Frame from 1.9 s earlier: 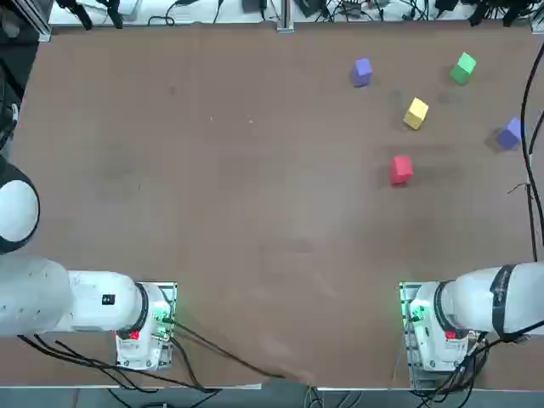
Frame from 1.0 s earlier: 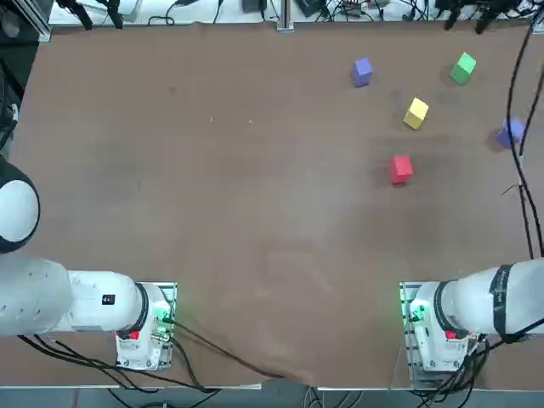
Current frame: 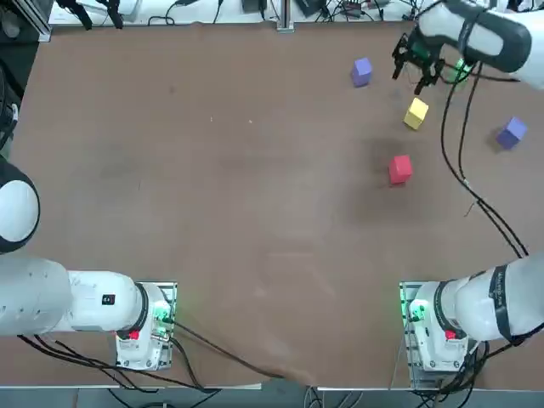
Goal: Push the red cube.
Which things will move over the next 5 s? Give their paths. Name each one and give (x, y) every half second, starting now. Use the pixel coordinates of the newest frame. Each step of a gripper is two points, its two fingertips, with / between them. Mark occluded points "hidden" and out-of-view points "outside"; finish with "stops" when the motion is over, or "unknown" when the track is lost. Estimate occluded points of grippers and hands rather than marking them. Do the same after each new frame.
red cube: (400, 169) (400, 169) (400, 169) (400, 169) (400, 169) (400, 169) (400, 169) (401, 169) (405, 168) (414, 167) (430, 168)
right gripper: (394, 78)/(416, 94) (392, 91)/(409, 111) (385, 109)/(397, 132) (374, 129)/(381, 150) (377, 146)/(381, 163) (378, 159)/(382, 173) (380, 166)/(383, 178) (383, 168)/(386, 178) (390, 169)/(393, 178) (400, 167)/(404, 176) (415, 168)/(418, 177)

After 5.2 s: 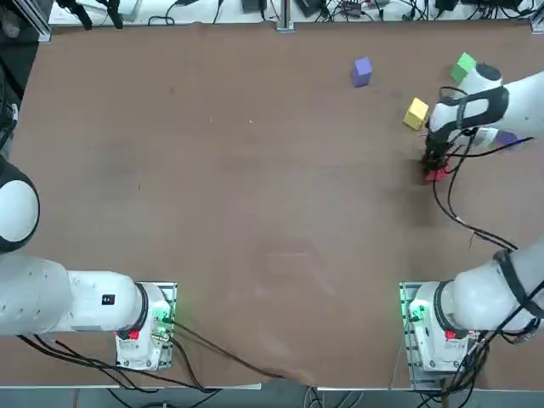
red cube: (438, 168) (453, 172) (469, 175) (484, 182) (498, 190) (513, 194) (518, 194) stops
right gripper: (422, 168)/(426, 177) (436, 170)/(440, 179) (450, 173)/(455, 181) (465, 179)/(471, 188) (479, 188)/(485, 196) (492, 193)/(501, 201) (498, 194)/(506, 203) (499, 193)/(509, 203) (494, 184)/(510, 203) (487, 158)/(507, 178) (480, 126)/(505, 142)

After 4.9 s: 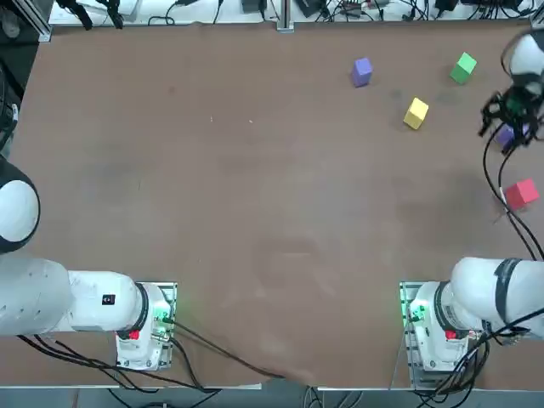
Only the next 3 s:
right gripper: (480, 135)/(504, 153) (479, 98)/(507, 110) (479, 62)/(511, 68) (477, 34)/(510, 37) (470, 32)/(504, 33) stops

